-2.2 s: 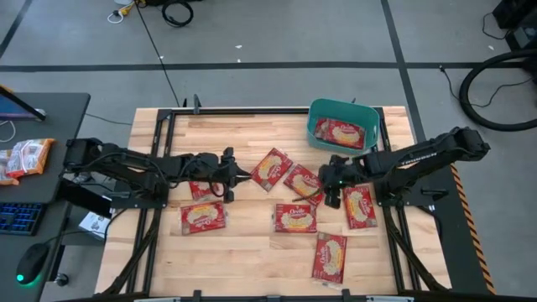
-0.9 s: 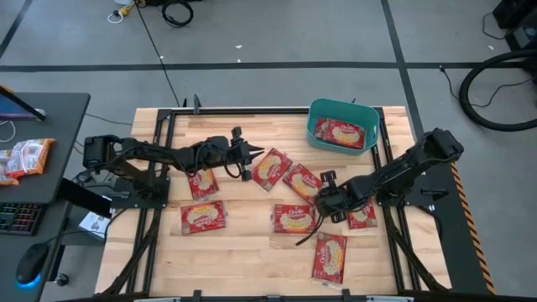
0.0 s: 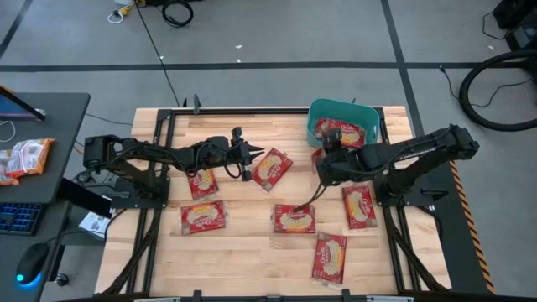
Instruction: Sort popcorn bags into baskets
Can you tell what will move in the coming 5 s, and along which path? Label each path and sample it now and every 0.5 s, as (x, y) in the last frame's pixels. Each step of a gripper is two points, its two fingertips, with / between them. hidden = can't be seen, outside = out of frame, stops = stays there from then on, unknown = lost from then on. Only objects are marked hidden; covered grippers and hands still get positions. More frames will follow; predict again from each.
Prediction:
red popcorn bag: (329, 159) (330, 127) (343, 124) (354, 129) (359, 132) (356, 131) (354, 129) (360, 131) (361, 131) (354, 132) (343, 134)
robot's right gripper: (324, 143)/(324, 143) (337, 110)/(337, 110) (351, 97)/(351, 96) (364, 116)/(364, 116) (370, 130)/(371, 130) (359, 128)/(359, 127) (359, 122)/(359, 122) (368, 119)/(369, 119) (365, 119)/(365, 119) (361, 119)/(364, 119) (345, 126)/(350, 124)

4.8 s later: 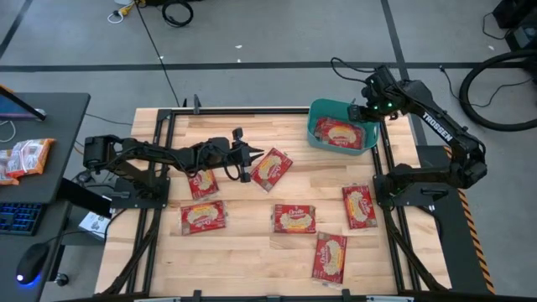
red popcorn bag: (359, 206) (359, 206) (359, 206) (359, 206) (355, 206) (330, 192) (314, 181) (313, 180) stops
robot's left gripper: (264, 151)/(265, 154) (266, 158)/(266, 160) (268, 171)/(267, 174) (268, 163)/(268, 166) (259, 158)/(259, 161) (259, 159)/(259, 162) (260, 163)/(260, 165) stops
robot's right gripper: (353, 121)/(359, 121) (332, 135)/(336, 130) (322, 168)/(323, 161) (346, 194)/(347, 187) (351, 205)/(352, 199) (303, 191)/(303, 184) (311, 196)/(312, 189) (304, 197)/(305, 189) (307, 195)/(310, 183) (310, 192)/(311, 186) (314, 189)/(314, 188)

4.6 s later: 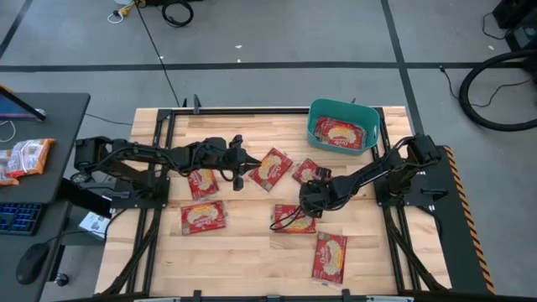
red popcorn bag: (314, 178) (314, 176) (315, 175) (315, 174) (315, 174) (317, 170) (312, 173) (304, 178) (298, 180) stops
robot's left gripper: (262, 163)/(262, 165) (263, 165)/(263, 167) (270, 165)/(270, 174) (270, 165)/(270, 174) (270, 165)/(270, 175) (270, 165)/(271, 174) (272, 171)/(271, 181) (278, 175)/(277, 190) (286, 177)/(285, 188) (286, 179)/(285, 182) (285, 177)/(285, 178)
robot's right gripper: (311, 191)/(311, 187) (314, 188)/(314, 187) (310, 187)/(310, 185) (296, 188)/(298, 178) (299, 183)/(301, 173) (304, 178)/(304, 175) (298, 180)/(298, 180) (293, 182)/(293, 182) (289, 186)/(289, 185) (289, 188)/(289, 185) (299, 189)/(300, 180)

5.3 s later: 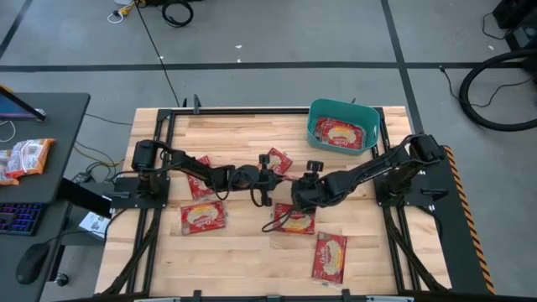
red popcorn bag: (296, 180) (300, 180) (319, 155) (337, 129) (345, 130) (338, 134) (339, 134) (342, 135) (344, 131) stops
robot's left gripper: (286, 177)/(286, 178) (286, 174)/(286, 180) (280, 160)/(280, 170) (256, 149)/(257, 159) (251, 147)/(253, 157) (251, 147)/(253, 157) (251, 148)/(253, 158) (251, 148)/(253, 158) (251, 149)/(253, 158) (251, 152)/(252, 161) (225, 177)/(227, 184)
robot's right gripper: (301, 186)/(302, 180) (308, 182)/(308, 180) (328, 158)/(329, 157) (340, 136)/(341, 134) (345, 131)/(345, 129) (344, 139)/(344, 132) (342, 149)/(345, 139) (341, 149)/(344, 140) (336, 142)/(340, 133) (304, 171)/(306, 160) (292, 182)/(292, 172)

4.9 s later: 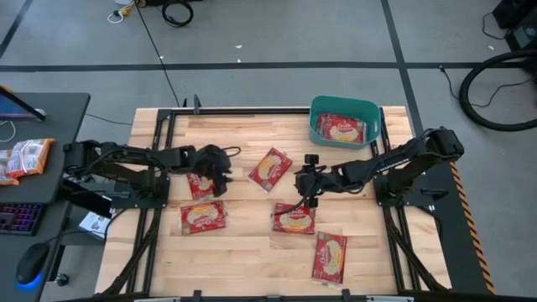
red popcorn bag: (201, 178) (201, 178) (214, 173) (235, 166) (237, 166) (237, 166) (237, 166) (239, 166) (248, 171) (259, 177) (264, 179)
robot's left gripper: (233, 173)/(235, 180) (204, 185)/(206, 193) (202, 184)/(205, 192) (240, 172)/(241, 181) (226, 178)/(222, 186) (228, 181)/(223, 186) (230, 184)/(228, 186) (236, 184)/(236, 184) (250, 180)/(250, 180) (260, 182)/(260, 182) (266, 185)/(265, 185)
robot's right gripper: (294, 184)/(294, 174) (291, 182)/(292, 172) (289, 185)/(289, 174) (288, 185)/(288, 175) (289, 188)/(289, 177) (289, 189)/(289, 178) (289, 189)/(289, 178) (288, 190)/(288, 179) (282, 193)/(282, 181) (275, 191)/(275, 179) (267, 188)/(266, 179)

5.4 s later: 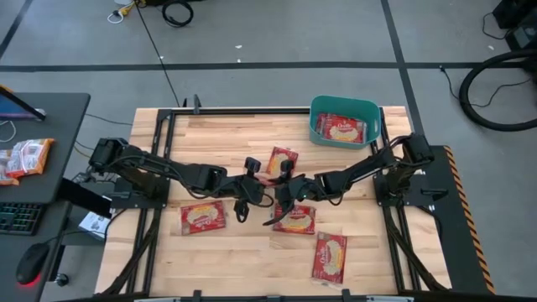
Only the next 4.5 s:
red popcorn bag: (266, 180) (286, 160) (306, 140) (332, 122) (339, 127) (342, 128) stops
robot's left gripper: (266, 185)/(266, 186) (261, 169)/(260, 177) (267, 162)/(267, 170) (262, 147)/(263, 154) (246, 135)/(249, 142) (252, 141)/(254, 148) (253, 139)/(255, 146) (254, 142)/(255, 148) stops
robot's right gripper: (268, 182)/(268, 181) (286, 166)/(286, 164) (310, 142)/(311, 141) (325, 129)/(326, 127) (340, 120)/(342, 119) (354, 120)/(356, 118) (341, 126)/(345, 123) (327, 133)/(334, 127) (324, 126)/(332, 119) (340, 130)/(348, 123)

